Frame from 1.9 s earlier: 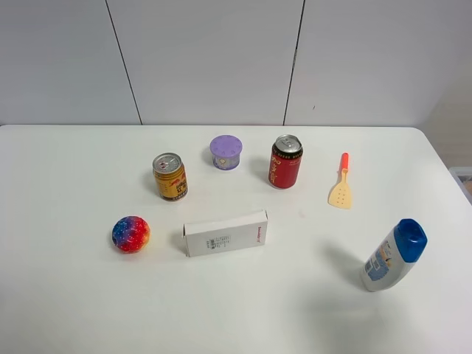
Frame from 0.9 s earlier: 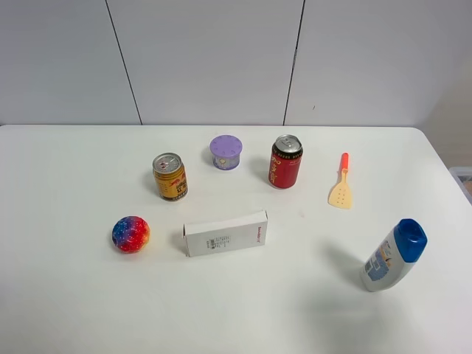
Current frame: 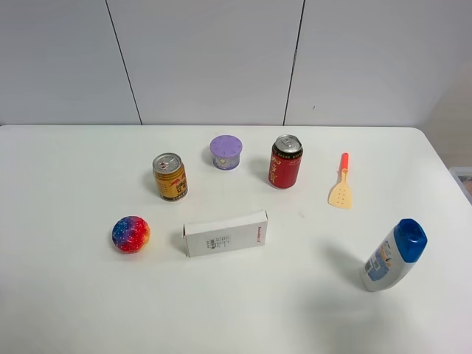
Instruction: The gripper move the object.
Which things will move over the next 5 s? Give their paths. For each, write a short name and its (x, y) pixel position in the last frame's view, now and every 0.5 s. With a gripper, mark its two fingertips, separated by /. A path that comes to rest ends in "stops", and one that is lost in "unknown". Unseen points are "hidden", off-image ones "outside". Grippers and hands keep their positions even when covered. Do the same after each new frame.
gold drink can: (170, 177) (170, 177) (170, 177) (170, 177) (170, 177) (170, 177) (170, 177) (173, 164) (176, 151) (180, 137) (230, 141)
black robot gripper: outside outside (14, 156)/(7, 142) (74, 125)/(59, 112) (117, 134)/(100, 121) (151, 156)/(135, 142) (185, 178)/(170, 162) (187, 169)/(173, 153) (189, 159)/(176, 144) (192, 149)/(180, 134) (244, 154)/(231, 138)

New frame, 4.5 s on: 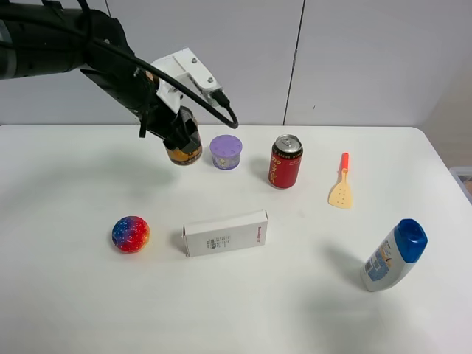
gold drink can: (181, 136) (232, 141) (283, 146) (311, 176) (317, 203) (314, 205) stops
black robot gripper: (194, 149)/(181, 133) (246, 154)/(233, 138) (298, 159)/(285, 143) (327, 186)/(313, 170) (333, 216)/(319, 195) (330, 222)/(316, 199) (331, 224)/(312, 195) (336, 223)/(312, 189) (335, 183)/(314, 155) (270, 95)/(255, 82) (103, 26)/(89, 14)

